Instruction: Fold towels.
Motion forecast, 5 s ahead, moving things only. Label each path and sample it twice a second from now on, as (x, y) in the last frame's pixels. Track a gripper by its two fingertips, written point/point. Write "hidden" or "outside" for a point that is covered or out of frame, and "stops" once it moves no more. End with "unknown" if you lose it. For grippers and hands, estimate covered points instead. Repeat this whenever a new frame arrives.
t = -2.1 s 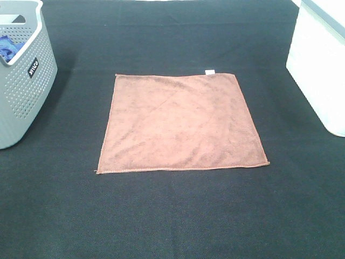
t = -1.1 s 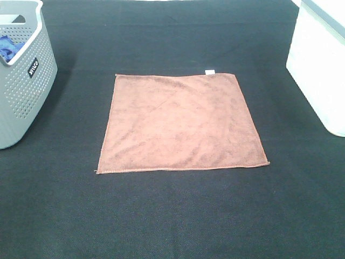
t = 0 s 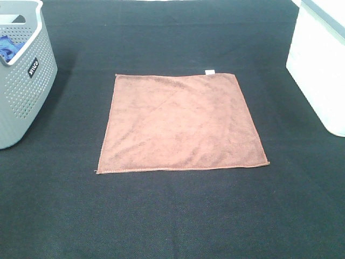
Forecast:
left gripper: outside outside outside outside outside outside (46, 114)/(45, 128) (71, 124)/(58, 140) (95, 133)/(74, 151) (109, 139)/(95, 151) (122, 145)/(117, 152)
right gripper: outside outside outside outside outside outside (296, 93)/(298, 106) (282, 110)/(298, 124) (268, 126)/(294, 141) (258, 133)/(278, 143) (247, 140)/(263, 146)

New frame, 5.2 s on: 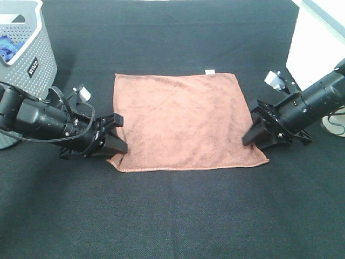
salmon pink towel: (183, 124) (183, 134) (182, 143) (180, 137) (182, 108) stops
left gripper: (127, 147)/(126, 152) (115, 162)/(114, 167) (104, 177)/(102, 182) (100, 162)/(98, 167) (107, 93)/(105, 97) (116, 92)/(113, 96) (125, 91)/(122, 95) (129, 92)/(123, 96) (125, 95)/(107, 101) (124, 98)/(100, 105) (130, 103)/(113, 107)
right gripper: (243, 142)/(257, 147) (255, 154)/(263, 159) (266, 166)/(269, 171) (269, 150)/(271, 154) (261, 86)/(263, 90) (250, 87)/(253, 91) (240, 88)/(242, 91) (234, 90)/(242, 93) (239, 95)/(262, 98) (242, 97)/(276, 101) (242, 97)/(276, 100)

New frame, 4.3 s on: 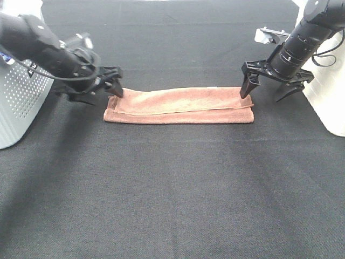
salmon pink towel: (180, 106) (180, 106) (180, 106) (162, 100) (168, 97) (182, 101) (189, 106) stops
left gripper: (122, 97)/(96, 105) (129, 101)/(109, 106) (127, 106)/(119, 108) (108, 85)/(105, 88) (137, 65)/(134, 68) (183, 74)/(179, 77) (212, 80)/(193, 90) (202, 64)/(180, 74) (155, 50)/(138, 60) (155, 49)/(138, 60) (153, 50)/(135, 59)
right gripper: (242, 98)/(276, 101) (242, 97)/(276, 100) (242, 97)/(276, 100) (242, 98)/(276, 101) (242, 100)/(277, 104) (243, 103)/(277, 106) (242, 103)/(276, 107) (224, 94)/(254, 102) (172, 71)/(196, 88) (195, 88)/(215, 104) (217, 77)/(239, 90)

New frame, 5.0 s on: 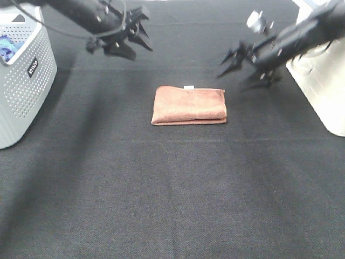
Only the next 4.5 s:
left gripper: (153, 50)/(135, 59) (121, 14)/(99, 18) outside outside outside outside outside outside outside outside
right gripper: (217, 77)/(239, 90) (249, 39)/(280, 50) outside outside outside outside outside outside outside outside

